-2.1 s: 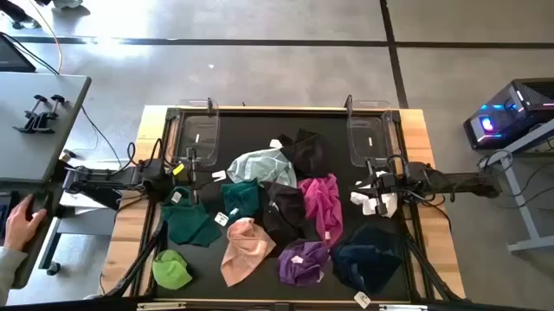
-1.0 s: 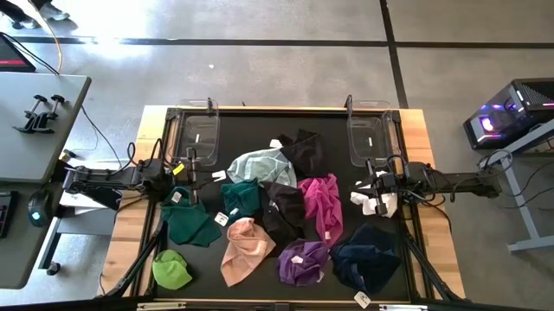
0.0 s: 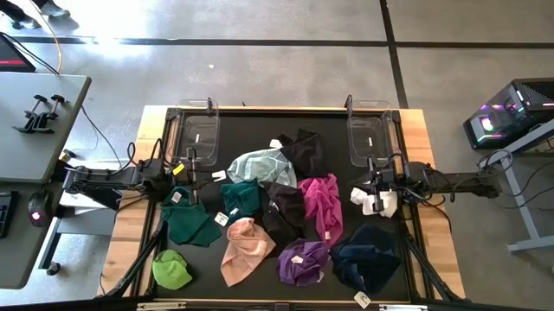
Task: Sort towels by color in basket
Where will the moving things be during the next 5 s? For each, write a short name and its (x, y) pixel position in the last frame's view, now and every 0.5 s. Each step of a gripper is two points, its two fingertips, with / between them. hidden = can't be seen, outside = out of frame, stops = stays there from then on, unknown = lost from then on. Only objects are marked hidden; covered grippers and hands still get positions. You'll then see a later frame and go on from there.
white towel: (374, 197) (374, 197) (374, 197) (374, 197) (374, 197) (371, 195) (348, 180) (356, 135) (366, 123) (368, 134) (369, 138)
right gripper: (348, 182)/(349, 187) (357, 173)/(359, 179) (359, 179)/(371, 193) (361, 186)/(377, 204) (362, 191)/(372, 206) (361, 194)/(365, 205) (342, 181)/(344, 186) (354, 138)/(355, 143) (360, 126)/(363, 130) (360, 132)/(364, 135) (360, 132)/(365, 135)

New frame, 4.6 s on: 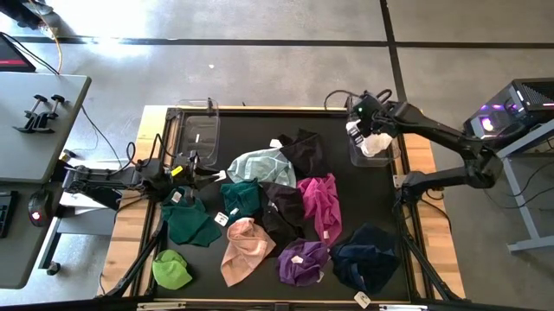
left gripper: (220, 172)/(220, 177) (220, 171)/(220, 177) (220, 171)/(220, 176) (220, 171)/(220, 176) (219, 170)/(219, 176) (219, 169)/(219, 176) (228, 165)/(228, 172) (238, 160)/(239, 166) (253, 157)/(253, 163) (282, 162)/(278, 173) (296, 166)/(290, 175)
right gripper: (360, 134)/(364, 136) (360, 132)/(366, 134) (359, 130)/(367, 132) (357, 131)/(365, 134) (357, 133)/(364, 135) (352, 143)/(359, 146) (348, 150)/(351, 155) (344, 156)/(342, 163) (340, 160)/(336, 169) (340, 159)/(335, 168) (335, 165)/(334, 177)

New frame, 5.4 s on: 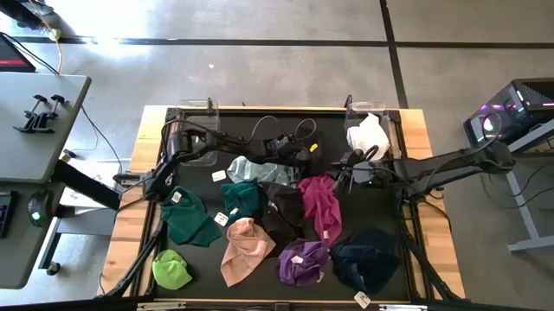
black towel: (304, 153) (272, 145) (241, 136) (190, 121) (196, 131) stops
left gripper: (300, 168)/(295, 175) (271, 154)/(270, 160) (242, 141)/(244, 145) (196, 124)/(199, 127) (204, 132)/(206, 136) (200, 136)/(203, 141) (197, 138)/(203, 143) (196, 137)/(203, 141) (196, 134)/(203, 138) (196, 136)/(203, 140) (195, 130)/(201, 137)
right gripper: (329, 172)/(333, 189) (326, 176)/(333, 197) (322, 181)/(332, 205) stops

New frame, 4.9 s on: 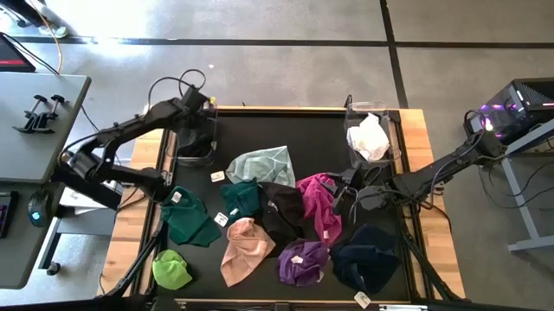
dark green towel: (189, 219) (189, 219) (189, 219) (189, 220) (189, 221) (194, 216) (201, 175) (202, 145) (197, 123) (197, 134) (198, 135)
left gripper: (190, 126)/(199, 130) (213, 145)/(209, 164) (214, 200)/(198, 216) (211, 211)/(195, 222) (207, 221)/(192, 228) (201, 221)/(197, 224) (205, 181)/(205, 185) (203, 151)/(206, 155) (197, 128)/(202, 130) (190, 130)/(202, 133) (194, 131)/(205, 133)
right gripper: (319, 181)/(331, 205) (319, 181)/(331, 205) (319, 181)/(330, 205) (312, 184)/(317, 202) (305, 187)/(304, 199) (300, 188)/(298, 198) stops

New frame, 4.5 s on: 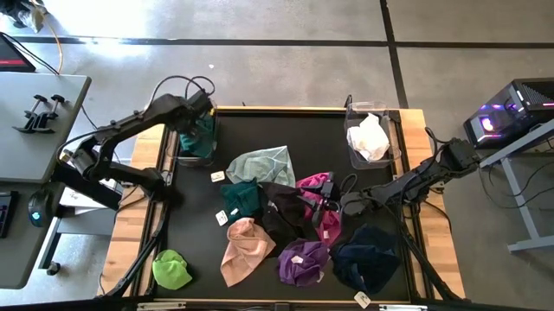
left gripper: (190, 130)/(202, 133) (194, 131)/(205, 133) (197, 132)/(207, 134) (199, 129)/(207, 132) (213, 155)/(205, 162) (221, 179)/(214, 183) (220, 178)/(212, 182) (218, 178)/(211, 181) (216, 176)/(209, 179) (213, 173)/(206, 176) (220, 189)/(212, 192)

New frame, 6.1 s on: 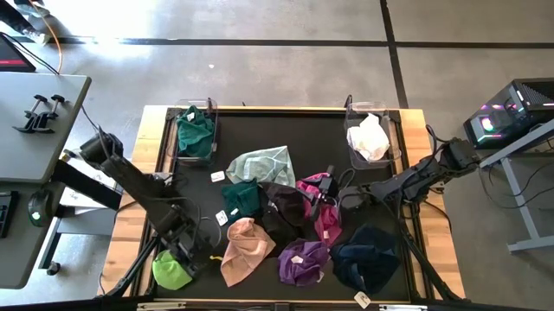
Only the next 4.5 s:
lime green towel: (171, 270) (173, 261) (174, 252) (208, 210) (234, 192) (252, 198) (264, 196) (298, 175) (346, 147) (365, 131)
left gripper: (192, 271)/(172, 262) (187, 263)/(174, 257) (181, 255)/(175, 252) (208, 214)/(207, 215) (230, 193)/(231, 198) (249, 196)/(249, 200) (255, 191)/(256, 200) (252, 179)/(256, 193) (248, 179)/(252, 188) (248, 179)/(251, 187)
right gripper: (301, 181)/(297, 189) (300, 181)/(297, 190) (300, 182)/(296, 191) (296, 192)/(294, 202) (289, 197)/(289, 212) (273, 194)/(273, 209) (267, 195)/(266, 201) (303, 177)/(300, 181) (346, 152)/(345, 155) (357, 138)/(361, 143)

